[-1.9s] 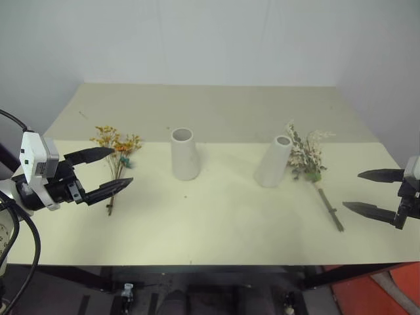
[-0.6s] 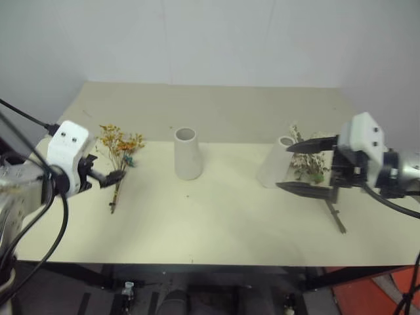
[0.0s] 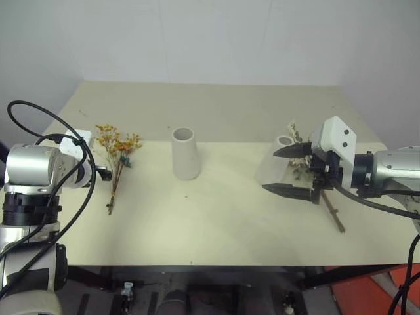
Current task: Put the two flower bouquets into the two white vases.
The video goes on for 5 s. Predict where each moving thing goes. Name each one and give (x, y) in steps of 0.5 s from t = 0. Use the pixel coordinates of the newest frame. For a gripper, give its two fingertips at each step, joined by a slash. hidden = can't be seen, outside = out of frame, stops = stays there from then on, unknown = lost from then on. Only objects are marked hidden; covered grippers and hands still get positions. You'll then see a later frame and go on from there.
yellow flower bouquet: (117, 159) (116, 159) (117, 157) (89, 50) (120, 7) (147, 21) (167, 43) (173, 65) (183, 85) (187, 108) (189, 114)
left gripper: (72, 171)/(110, 174) (98, 171)/(133, 172) (111, 171)/(121, 171) (96, 74)/(103, 75) (132, 11)/(136, 13) (158, 29)/(162, 32) (177, 64)/(182, 67) (182, 87)/(187, 90) (184, 98)/(190, 108) (167, 104)/(180, 120) (141, 114)/(156, 138)
right gripper: (272, 154)/(262, 186) (273, 157)/(262, 188) (274, 158)/(262, 189) (275, 158)/(262, 188) (289, 159)/(271, 188) (294, 161)/(274, 190) (297, 164)/(276, 191) (297, 167)/(277, 194) stops

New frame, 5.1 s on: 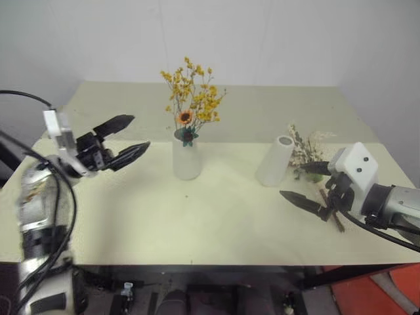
cream and pink flower bouquet: (314, 169) (310, 167) (310, 167) (310, 167) (316, 158) (379, 25) (354, 31) (342, 34) (335, 43) (327, 51) (317, 63)
left gripper: (135, 117)/(150, 142) (183, 152)/(193, 183) (209, 162)/(217, 195) (215, 159)/(225, 191) (217, 156)/(227, 188) (210, 148)/(222, 179) stops
right gripper: (300, 167)/(280, 191) (325, 169)/(304, 186) (330, 171)/(311, 185) (327, 173)/(309, 188) (327, 170)/(318, 174) (356, 52)/(350, 50) (331, 58)/(326, 56) (317, 64)/(312, 63) (312, 73)/(308, 72) (305, 80)/(301, 79) (298, 91)/(293, 90)

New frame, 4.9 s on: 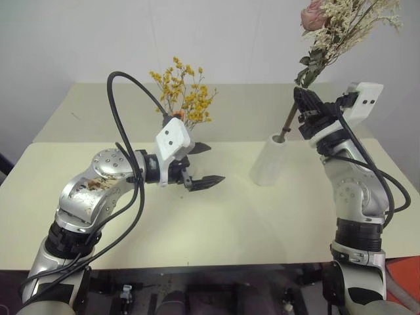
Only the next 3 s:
cream and pink flower bouquet: (318, 60) (312, 72) (308, 79) (312, 82) (311, 86) (299, 99) (294, 104)
left gripper: (212, 148)/(225, 177) (212, 148)/(225, 177) (212, 148)/(225, 177) (212, 147)/(226, 177) (214, 146)/(227, 176) (211, 145)/(225, 175) (158, 145)/(175, 175)
right gripper: (300, 89)/(295, 87) (293, 100)/(287, 99) (290, 108)/(285, 106) (299, 112)/(282, 110) (295, 121)/(272, 125) (314, 134)/(289, 145) (363, 148)/(344, 173)

